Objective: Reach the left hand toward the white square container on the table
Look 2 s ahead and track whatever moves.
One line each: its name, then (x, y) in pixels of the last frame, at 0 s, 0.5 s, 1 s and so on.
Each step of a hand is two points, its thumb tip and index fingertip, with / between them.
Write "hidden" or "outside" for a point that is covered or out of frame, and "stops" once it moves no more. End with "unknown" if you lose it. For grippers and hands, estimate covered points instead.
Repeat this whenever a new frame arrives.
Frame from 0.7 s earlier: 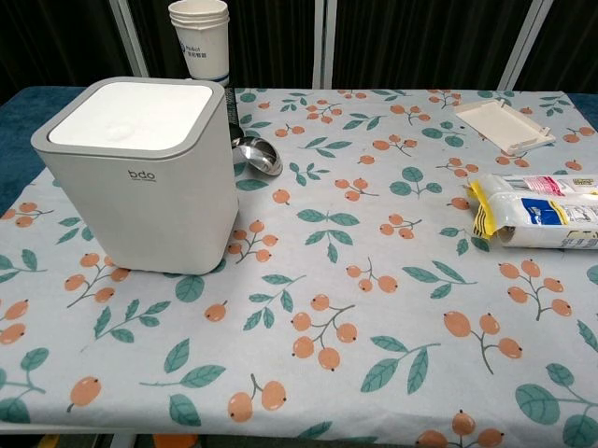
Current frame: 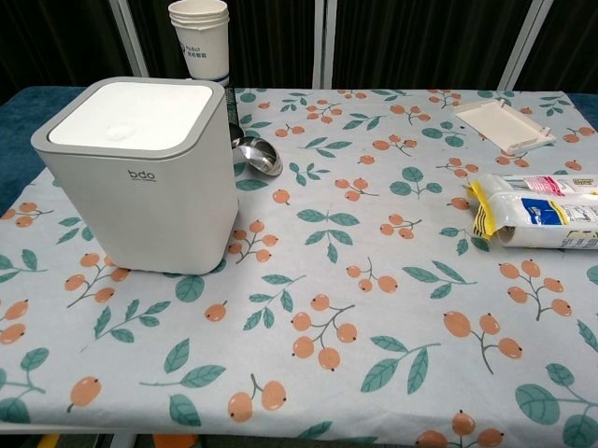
white hinged bin lid: (132, 115) (132, 115) (128, 106) (123, 94) (149, 52)
black left robot hand: outside (7, 217)/(105, 85) (19, 212)/(116, 85) (34, 206)/(131, 85) outside

